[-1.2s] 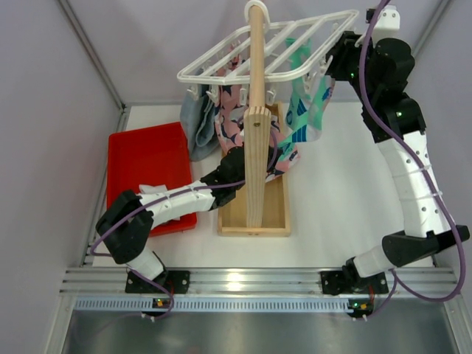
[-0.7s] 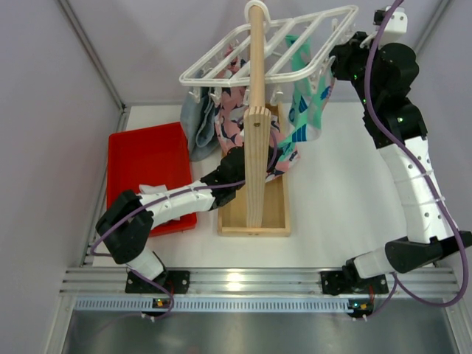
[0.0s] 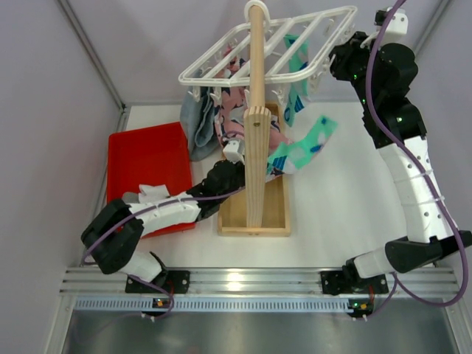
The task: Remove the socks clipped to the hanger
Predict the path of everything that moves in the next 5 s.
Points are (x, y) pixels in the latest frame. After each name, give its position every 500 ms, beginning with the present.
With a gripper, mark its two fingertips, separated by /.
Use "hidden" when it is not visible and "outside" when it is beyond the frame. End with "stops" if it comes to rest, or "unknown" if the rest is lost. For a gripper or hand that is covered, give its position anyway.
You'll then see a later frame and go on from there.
teal patterned sock: (302, 147) (206, 161) (158, 173) (142, 182) (157, 191) (162, 193) (162, 193) (162, 193) hidden (162, 193) (162, 193)
teal patterned sock: (296, 80) (297, 80) (299, 81) (300, 80) (298, 81) (297, 81) (295, 87) (298, 97) (299, 94) (298, 106) (300, 106)
robot's left gripper: (262, 170)/(262, 170) (187, 155)/(187, 155) (135, 177)/(135, 177) (115, 178)/(116, 178) (139, 188)/(162, 173) (186, 179)/(205, 172) (229, 172)/(249, 172) (267, 144)/(285, 152) (285, 137)/(302, 145) (297, 137)/(297, 137) (301, 135)/(301, 135)
robot's right gripper: (333, 48)/(336, 49) (327, 63)/(338, 65) (320, 91)/(350, 96) (313, 119)/(340, 124) (301, 106)/(325, 109) (297, 96)/(297, 96) (292, 104)/(292, 104) (296, 112)/(296, 112) (295, 115)/(295, 115) (301, 100)/(313, 104) (320, 67)/(334, 68)

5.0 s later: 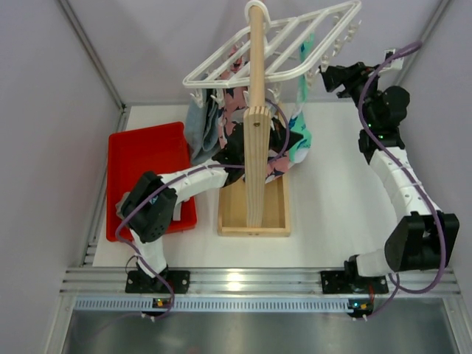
teal patterned sock: (300, 105) (299, 107) (300, 107) (301, 107) (301, 107) (300, 107) (280, 154) (249, 177) (182, 186) (161, 188) (164, 192)
robot's left gripper: (302, 136)/(302, 136) (301, 138)/(301, 138) (301, 139)/(301, 139) (302, 140)/(302, 140) (302, 140)/(302, 140) (301, 139)/(301, 139) (286, 156)/(286, 156) (256, 177)/(256, 177) (176, 183)/(176, 183) (125, 190)/(148, 172) (153, 180)/(175, 164)
robot's right gripper: (320, 66)/(334, 67) (305, 59)/(316, 59) (309, 43)/(320, 43) (303, 35)/(314, 35) (302, 27)/(314, 28) (307, 24)/(309, 24) (297, 27)/(319, 30) (303, 80)/(325, 87) (313, 138)/(332, 147) (316, 161)/(335, 169) (318, 176)/(337, 182)

